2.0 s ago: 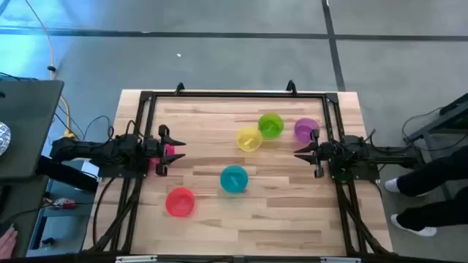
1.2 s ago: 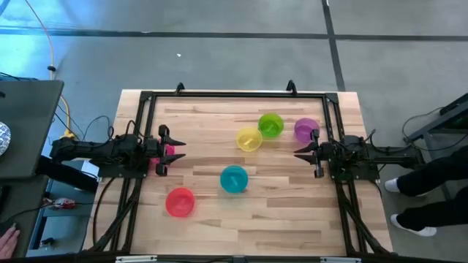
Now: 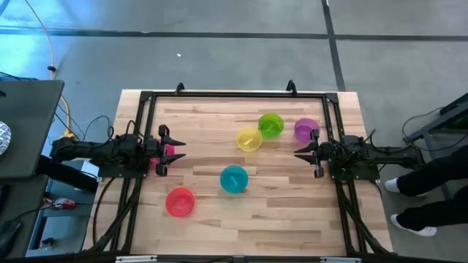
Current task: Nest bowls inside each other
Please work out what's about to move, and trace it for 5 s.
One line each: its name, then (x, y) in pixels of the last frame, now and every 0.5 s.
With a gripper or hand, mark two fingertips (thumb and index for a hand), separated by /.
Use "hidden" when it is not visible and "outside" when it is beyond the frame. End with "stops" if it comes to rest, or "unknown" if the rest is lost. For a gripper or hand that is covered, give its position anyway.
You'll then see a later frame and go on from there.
robot's left gripper: (186, 145)/(186, 155) (186, 145)/(185, 154) (178, 136)/(178, 146) (179, 136)/(177, 144) (184, 141)/(183, 150) (184, 141)/(183, 150) (184, 139)/(183, 147) (184, 140)/(184, 149) (184, 140)/(184, 148) (183, 140)/(182, 148) (184, 134)/(182, 143)
robot's right gripper: (294, 155)/(294, 153) (294, 155)/(294, 153) (294, 155)/(294, 153) (294, 154)/(294, 152) (294, 155)/(294, 154) (294, 155)/(294, 154) (294, 153)/(294, 151) (294, 153)/(293, 152) (297, 136)/(297, 134) (298, 140)/(298, 138) (309, 134)/(309, 132)

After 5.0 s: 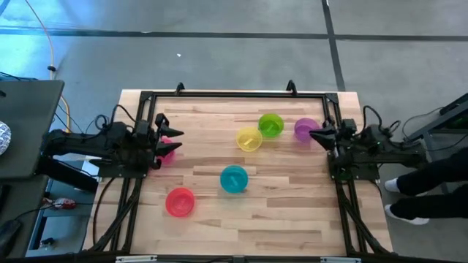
robot's left gripper: (184, 134)/(182, 143) (190, 128)/(187, 139) (195, 130)/(193, 141) (196, 131)/(193, 141) (199, 134)/(196, 144) (200, 128)/(201, 138) (196, 118)/(199, 127) stops
robot's right gripper: (309, 134)/(309, 132) (306, 133)/(306, 131) (323, 153)/(321, 150) (314, 135)/(313, 133) (309, 115)/(310, 113) (317, 115)/(319, 115) (320, 120)/(322, 120) (314, 119)/(316, 119) (321, 121)/(323, 121) (316, 122)/(318, 121) (316, 123)/(318, 122)

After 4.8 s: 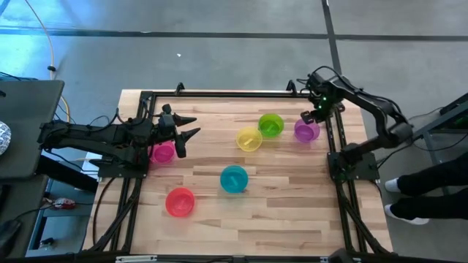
robot's right gripper: (316, 123)/(318, 123) (315, 120)/(317, 120) (310, 116)/(311, 115) (305, 118)/(306, 116) (305, 119)/(307, 115) (308, 119)/(309, 114) (305, 124)/(307, 119) (303, 120)/(305, 115) (305, 115)/(306, 110) (305, 117)/(307, 112) (305, 119)/(306, 119)

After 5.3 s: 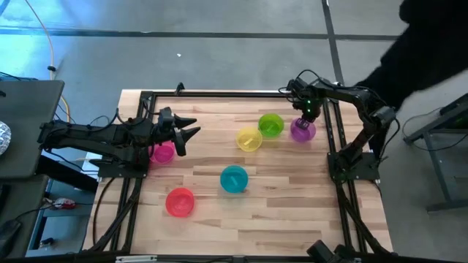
purple bowl: (303, 130) (298, 131) (300, 131) (288, 138) (277, 144) (263, 151) (246, 159) (237, 168) (236, 173) (235, 175) (234, 176)
robot's left gripper: (197, 120)/(201, 127) (197, 120)/(201, 127) (197, 120)/(201, 127) (196, 121)/(200, 129) (193, 125)/(197, 134) (192, 125)/(195, 134) (187, 129)/(190, 137) stops
robot's right gripper: (309, 122)/(309, 122) (306, 124)/(306, 124) (310, 126)/(310, 126) (305, 132)/(305, 132) (290, 140)/(290, 140) (275, 151)/(275, 151) (258, 152)/(258, 152) (247, 164)/(247, 164) (245, 162)/(245, 162) (244, 166)/(244, 166) (244, 166)/(244, 166)

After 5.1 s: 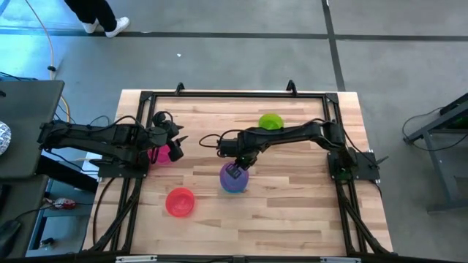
purple bowl: (234, 177) (236, 180) (236, 182) (237, 184) (238, 186) stops
teal bowl: (234, 179) (236, 181) (236, 183) (237, 185) (238, 187) stops
hand on the left: outside outside outside outside outside outside outside (310, 38)/(303, 43) (410, 69)/(400, 77) (466, 115)/(459, 121) outside
robot's right gripper: (244, 166)/(244, 166) (245, 172)/(245, 172) (248, 172)/(248, 172) (246, 174)/(246, 174) (246, 176)/(246, 176) (247, 179)/(247, 179) (247, 181)/(247, 180) (245, 182)/(249, 178) (244, 169)/(247, 165) (251, 140)/(255, 136) (262, 115)/(266, 112)

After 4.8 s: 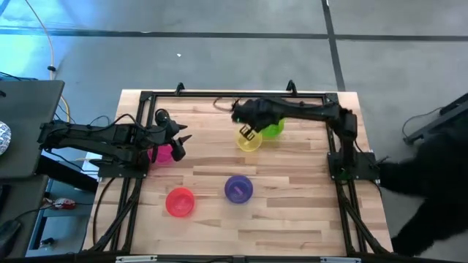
robot's right gripper: (257, 122)/(261, 119) (271, 108)/(275, 104) (280, 119)/(282, 115) (278, 114)/(280, 110) (275, 115)/(277, 111) (275, 116)/(277, 112) (275, 118)/(276, 115) (277, 114)/(278, 114) (282, 113)/(282, 113) (285, 116)/(285, 116) (280, 128)/(280, 128)

